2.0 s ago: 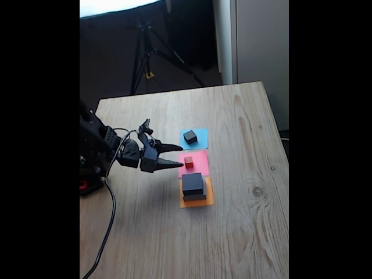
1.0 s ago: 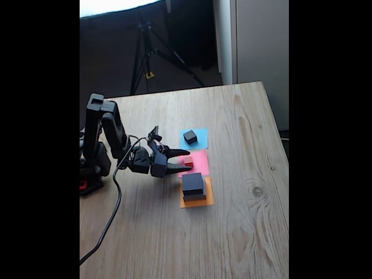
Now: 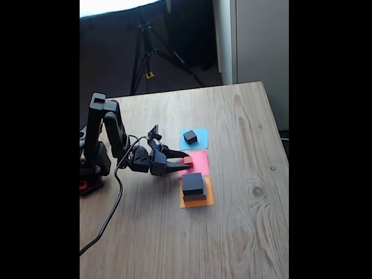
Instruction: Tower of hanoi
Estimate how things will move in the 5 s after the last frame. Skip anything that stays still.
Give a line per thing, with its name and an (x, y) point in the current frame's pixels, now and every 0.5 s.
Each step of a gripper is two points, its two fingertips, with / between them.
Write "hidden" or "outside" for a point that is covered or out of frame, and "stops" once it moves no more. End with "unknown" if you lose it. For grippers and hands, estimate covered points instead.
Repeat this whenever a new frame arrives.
small red cube: (189, 162) (188, 162) (190, 158) (194, 148) (178, 117) (151, 88) (134, 84) (165, 110) (179, 119) (183, 124) (188, 130)
black robot gripper: (190, 167)/(189, 156) (190, 167)/(188, 158) (192, 164)/(189, 155) (195, 153)/(192, 144) (179, 122)/(176, 113) (152, 94)/(149, 85) (134, 89)/(132, 81) (167, 115)/(163, 108) (182, 123)/(177, 116) (186, 129)/(182, 122) (191, 135)/(187, 127)

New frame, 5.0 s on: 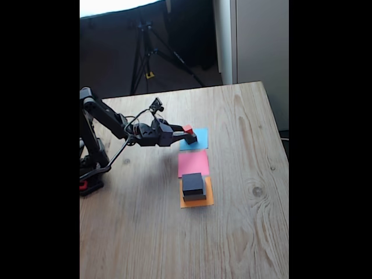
black robot gripper: (191, 135)/(187, 127) (192, 135)/(188, 127) (191, 137)/(187, 129) (191, 137)/(187, 128) (190, 131)/(186, 122) (188, 122)/(184, 114) (181, 111)/(178, 104) (156, 107)/(155, 103) (136, 111)/(136, 107) (134, 124)/(135, 120) (147, 150)/(150, 141)

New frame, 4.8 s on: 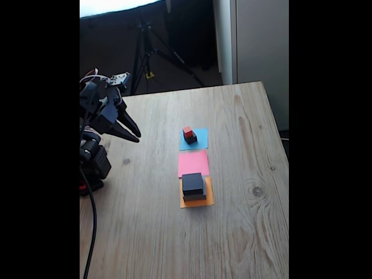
black robot gripper: (139, 141)/(141, 137) (159, 163)/(165, 148) (171, 178)/(176, 151) (182, 184)/(186, 152) (183, 191)/(187, 157) (183, 194)/(188, 161) (187, 195)/(191, 163) (190, 195)/(193, 162) (190, 194)/(193, 163) (191, 195)/(194, 165) (191, 195)/(196, 169)

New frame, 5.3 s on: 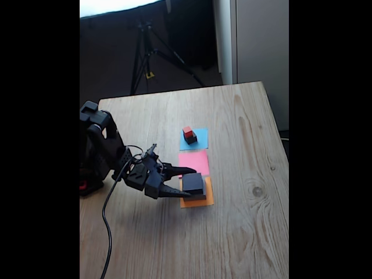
dark navy square block: (192, 184) (192, 185) (191, 186) (190, 184) (185, 169) (171, 141) (156, 113) (150, 112) (160, 135) (176, 154) (183, 159)
black robot gripper: (191, 195)/(197, 172) (191, 195)/(196, 176) (191, 195)/(195, 176) (189, 194)/(194, 175) (184, 178)/(188, 160) (170, 150)/(173, 132) (156, 122)/(158, 104) (150, 121)/(151, 104) (161, 144)/(162, 128) (177, 162)/(177, 146) (185, 168)/(184, 151)

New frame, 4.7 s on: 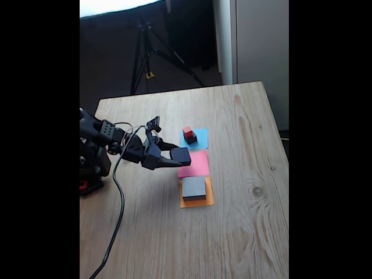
dark navy square block: (181, 157) (185, 161) (189, 162) stops
black robot gripper: (182, 165)/(182, 149) (187, 169)/(186, 153) (191, 170)/(189, 154) (191, 171)/(189, 153) (188, 168)/(186, 153) (181, 164)/(181, 154) (170, 144)/(170, 138) (145, 107)/(144, 103) (141, 97)/(139, 93) (157, 120)/(154, 110) (175, 134)/(166, 119)

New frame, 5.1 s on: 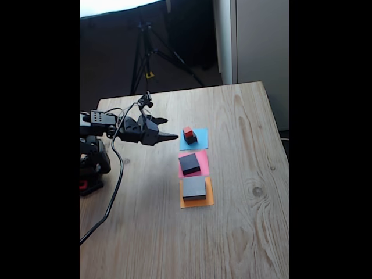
black robot gripper: (178, 137)/(168, 120) (183, 136)/(172, 120) (188, 136)/(176, 120) (193, 134)/(181, 119) (196, 133)/(183, 119) (195, 133)/(183, 120) (195, 134)/(182, 121) (194, 135)/(183, 123) (194, 135)/(187, 126) stops

